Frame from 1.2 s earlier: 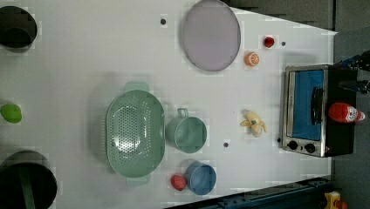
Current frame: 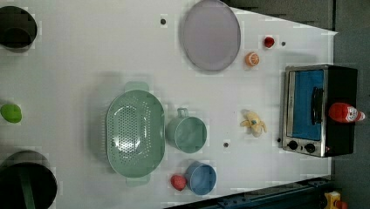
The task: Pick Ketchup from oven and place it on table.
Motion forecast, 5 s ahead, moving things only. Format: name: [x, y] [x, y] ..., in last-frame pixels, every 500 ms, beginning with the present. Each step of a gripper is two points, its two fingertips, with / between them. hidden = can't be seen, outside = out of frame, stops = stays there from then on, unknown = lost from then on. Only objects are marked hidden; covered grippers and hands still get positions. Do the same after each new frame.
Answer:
red ketchup bottle: [345, 113] [345, 113] [345, 113] [354, 111] [351, 80] [293, 70] [271, 83] [264, 96] [247, 102] stops
robot gripper: outside [355, 99]/[355, 124] [345, 100]/[346, 125] [349, 100]/[349, 124] [337, 72]/[345, 96] [274, 73]/[292, 92] [253, 86]/[271, 103] [251, 95]/[266, 112] [251, 92]/[263, 112] [301, 75]/[312, 101] [351, 66]/[360, 97]

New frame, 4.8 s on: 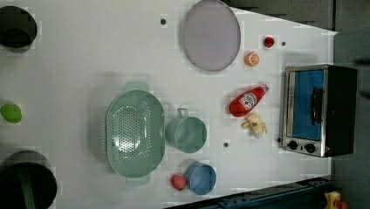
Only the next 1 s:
robot gripper: [353, 61]/[361, 94] [347, 72]/[358, 102] [340, 83]/[355, 110]

